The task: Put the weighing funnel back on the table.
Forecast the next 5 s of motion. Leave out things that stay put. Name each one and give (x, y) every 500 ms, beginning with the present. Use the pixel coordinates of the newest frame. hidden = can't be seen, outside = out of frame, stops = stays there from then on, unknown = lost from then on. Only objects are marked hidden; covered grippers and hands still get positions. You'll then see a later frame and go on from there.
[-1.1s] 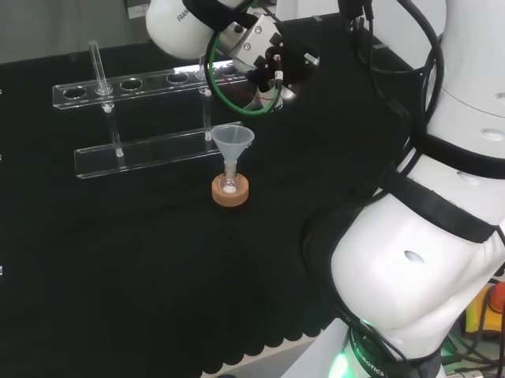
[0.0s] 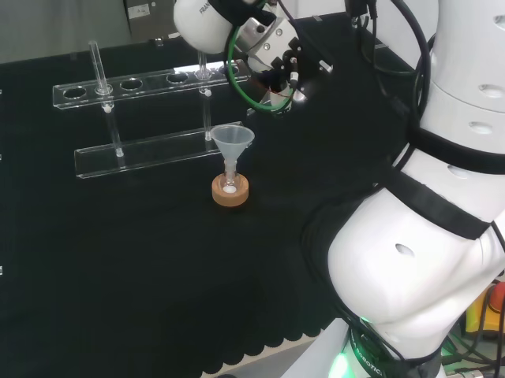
clear glass weighing funnel: (267, 104) (274, 108) (278, 115) (282, 121) (280, 131) (279, 139) (278, 144) (277, 149) stops
robot's hand: (283, 96) (289, 100) (294, 108) (295, 119) (293, 130) (290, 138) (289, 144) (287, 149) stops

